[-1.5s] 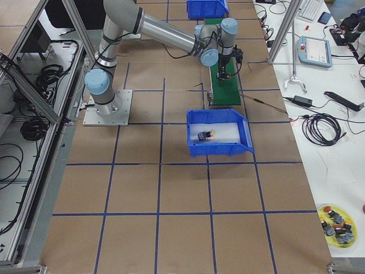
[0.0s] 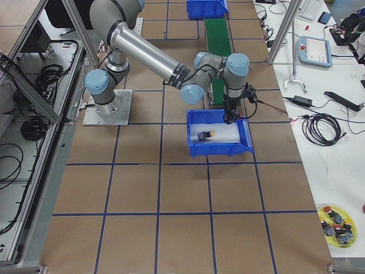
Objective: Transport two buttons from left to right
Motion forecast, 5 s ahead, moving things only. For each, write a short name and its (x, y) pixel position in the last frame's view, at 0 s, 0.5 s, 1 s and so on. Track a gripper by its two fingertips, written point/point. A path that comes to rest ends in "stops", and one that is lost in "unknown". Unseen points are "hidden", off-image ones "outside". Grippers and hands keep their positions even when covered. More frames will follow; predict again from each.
red-capped push button: (231, 118) (229, 125) (227, 131) stops
robot's right gripper: (227, 116)/(229, 123) (225, 127)/(228, 134) (222, 130)/(224, 137) (222, 130)/(224, 137) (226, 126)/(230, 138) (229, 120)/(234, 134) (226, 104)/(233, 118) (212, 75)/(213, 89) (200, 46)/(201, 58) (194, 35)/(194, 47) (194, 35)/(194, 47)

